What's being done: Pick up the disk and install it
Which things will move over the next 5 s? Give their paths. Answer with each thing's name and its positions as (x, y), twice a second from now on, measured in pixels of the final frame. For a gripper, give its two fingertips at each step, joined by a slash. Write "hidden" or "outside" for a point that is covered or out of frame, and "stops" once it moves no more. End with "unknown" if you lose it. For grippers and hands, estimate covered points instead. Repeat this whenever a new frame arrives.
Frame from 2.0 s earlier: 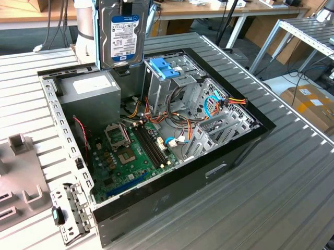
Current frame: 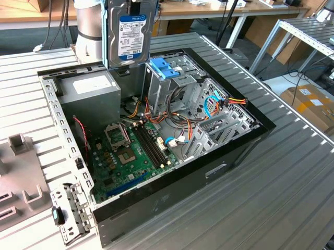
hard disk in blue caddy: (129, 31) (131, 31) (133, 31) (136, 30) (139, 30) (142, 30) (145, 29) (148, 29) (151, 28) (154, 28) (158, 28)
gripper: (127, 9)/(133, 15) (129, 9)/(136, 15) (132, 9)/(138, 15) (135, 9)/(141, 15) (139, 9)/(145, 14) (142, 8)/(148, 14) (145, 8)/(151, 14) (147, 8)/(154, 14) (150, 8)/(157, 13) (154, 8)/(160, 13) (158, 7)/(165, 13)

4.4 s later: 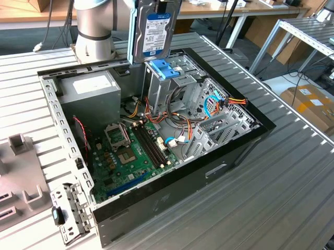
hard disk in blue caddy: (153, 28) (158, 28) (162, 27) (168, 27) (174, 27) (175, 27) (177, 27) (177, 28) (179, 29) stops
gripper: (153, 8)/(159, 13) (158, 7)/(164, 13) (162, 7)/(169, 12) (169, 7)/(175, 12) (175, 6)/(182, 11) (178, 6)/(185, 11) (179, 6)/(185, 12) (180, 7)/(187, 13) (182, 9)/(188, 14) (183, 10)/(190, 15) (184, 11)/(191, 16)

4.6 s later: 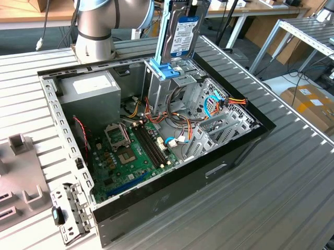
hard disk in blue caddy: (181, 30) (181, 31) (183, 32) (184, 34) (186, 35) (187, 37) (189, 38) (191, 40) (193, 42) (196, 45) (198, 47)
gripper: (183, 10)/(190, 15) (184, 11)/(191, 16) (185, 11)/(192, 17) (187, 13)/(194, 19) (188, 14)/(196, 20) (190, 16)/(198, 22) (192, 17)/(200, 23) (194, 19)/(202, 25) (197, 21)/(204, 27) (200, 23)/(207, 29) (202, 25)/(210, 32)

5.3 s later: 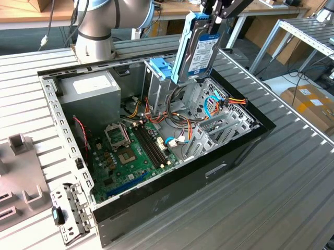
hard disk in blue caddy: (199, 48) (201, 50) (204, 53) (206, 55) (210, 57) (214, 59) (218, 64) (224, 70) (231, 75) (236, 81) (237, 82)
gripper: (204, 27)/(212, 33) (206, 28)/(214, 35) (209, 30)/(217, 37) (214, 35)/(222, 41) (216, 35)/(225, 42) (220, 37)/(229, 44) (225, 40)/(234, 47) (232, 45)/(241, 53) (239, 51)/(249, 59) (246, 56)/(256, 65) (248, 58)/(259, 67)

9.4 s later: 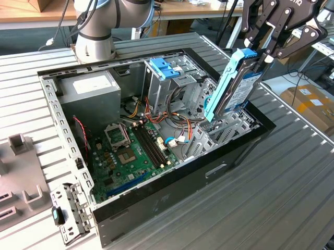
hard disk in blue caddy: (236, 85) (236, 86) (235, 88) (235, 89) (234, 90) (233, 92) (232, 93) (231, 95) (230, 96) (230, 98) (229, 99)
gripper: (247, 61)/(258, 70) (247, 62)/(257, 70) (247, 63)/(257, 71) (245, 67)/(255, 75) (244, 68)/(254, 76) (243, 71)/(253, 79) (243, 71)/(252, 80) (243, 72)/(252, 81) (242, 74)/(251, 82) (241, 76)/(250, 84) (240, 77)/(250, 85)

